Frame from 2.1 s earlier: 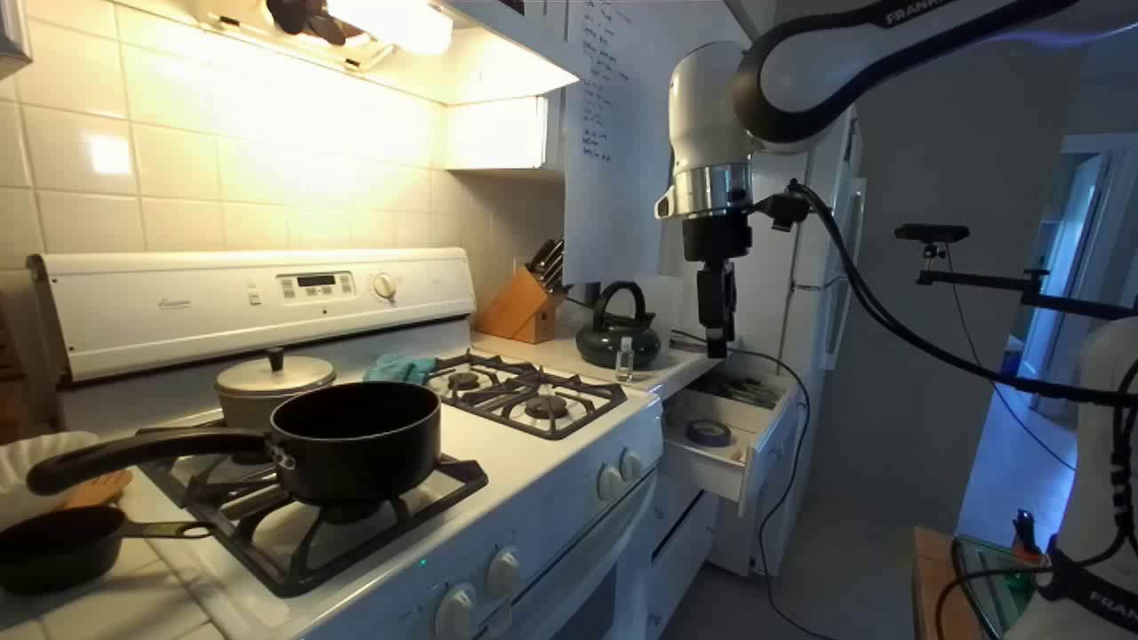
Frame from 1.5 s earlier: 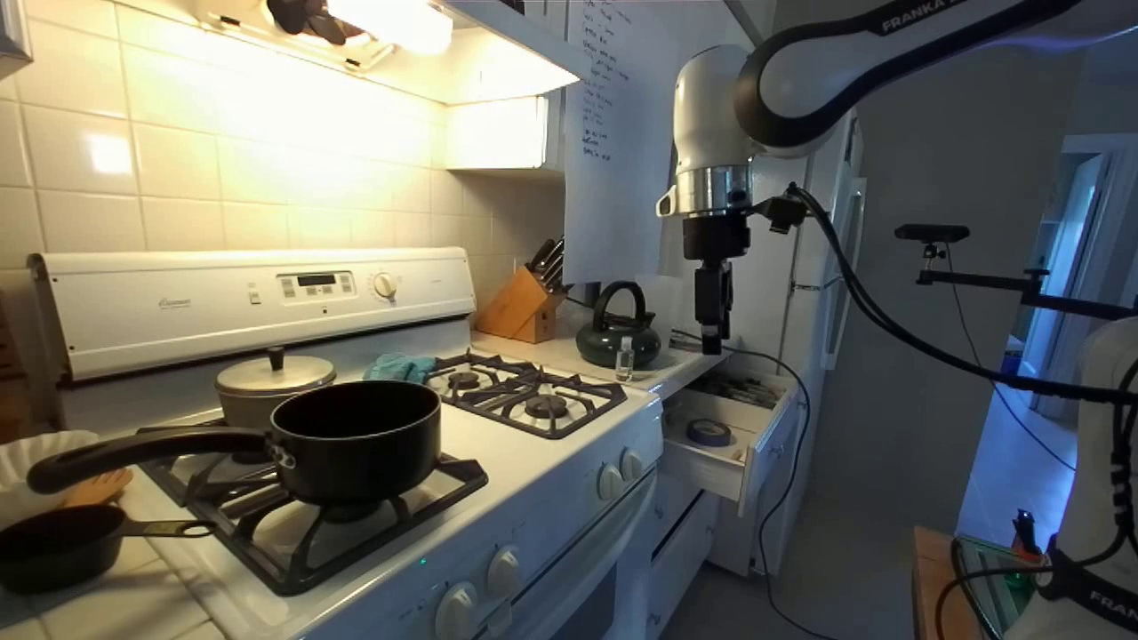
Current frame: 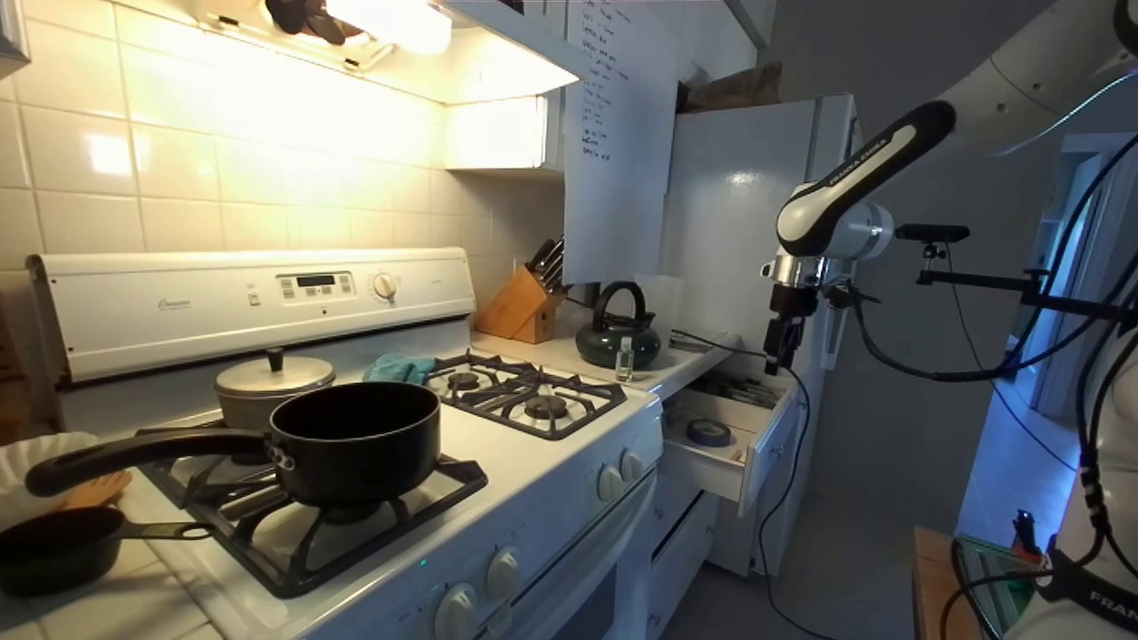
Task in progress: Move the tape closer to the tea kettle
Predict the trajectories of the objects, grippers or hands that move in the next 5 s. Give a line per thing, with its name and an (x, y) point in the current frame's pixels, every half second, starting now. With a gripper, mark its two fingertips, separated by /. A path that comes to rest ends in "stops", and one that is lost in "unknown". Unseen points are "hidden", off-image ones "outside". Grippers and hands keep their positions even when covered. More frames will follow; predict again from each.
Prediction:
gripper: (786, 367)/(772, 374) (775, 364)/(761, 375) (751, 375)/(740, 390) (734, 399)/(725, 411) (729, 398)/(720, 411) (722, 409)/(712, 423) (726, 421)/(714, 435) (715, 417)/(705, 433) (708, 422)/(700, 439) (710, 433)/(704, 445) (708, 439)/(706, 442)

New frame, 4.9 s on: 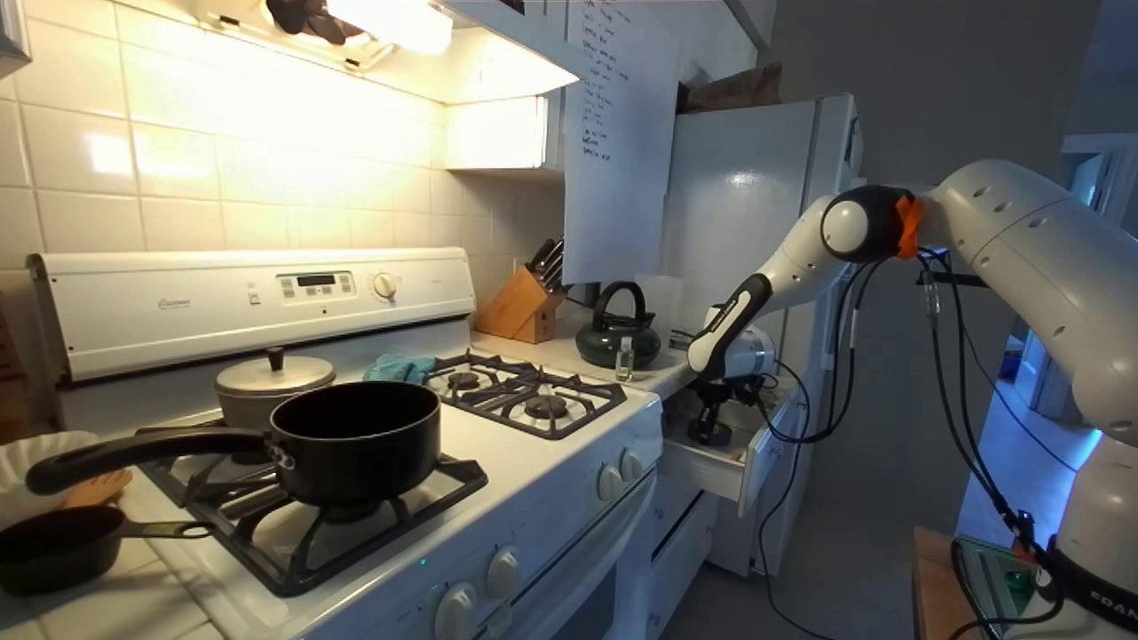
blue tape roll: (709, 434) (715, 425) (720, 406) (717, 380) (709, 350) (689, 326) (649, 315) (663, 316) (675, 317) (668, 319) (650, 326)
gripper: (708, 438)/(706, 443) (712, 434)/(710, 438) (714, 413)/(710, 416) (711, 395)/(707, 397) (699, 359)/(695, 361) (677, 330)/(672, 332) (635, 314)/(631, 316) (623, 310)/(619, 311) (670, 319)/(667, 319) (662, 322)/(659, 323) (645, 330)/(643, 332)

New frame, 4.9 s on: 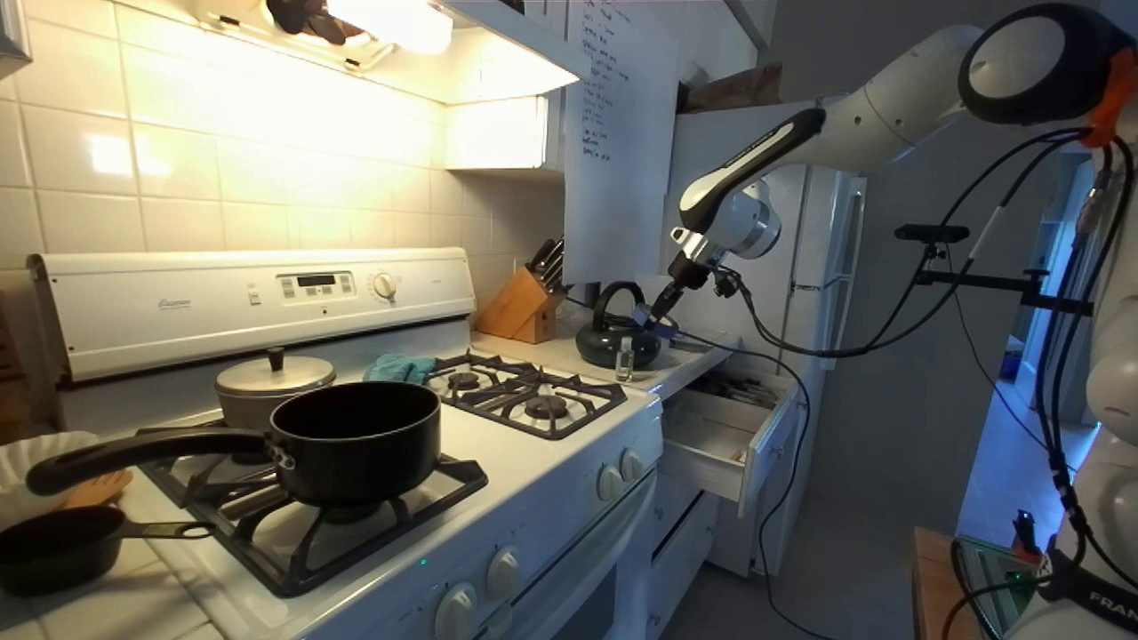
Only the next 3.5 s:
blue tape roll: (654, 324) (638, 332) (631, 346) (625, 361) (623, 373) stops
gripper: (650, 328)/(648, 329) (636, 338)/(635, 340) (634, 348)/(634, 351) (630, 367)/(631, 370) (629, 378)/(632, 382) (630, 361)/(636, 374) (652, 338)/(660, 349) (702, 319)/(696, 325)

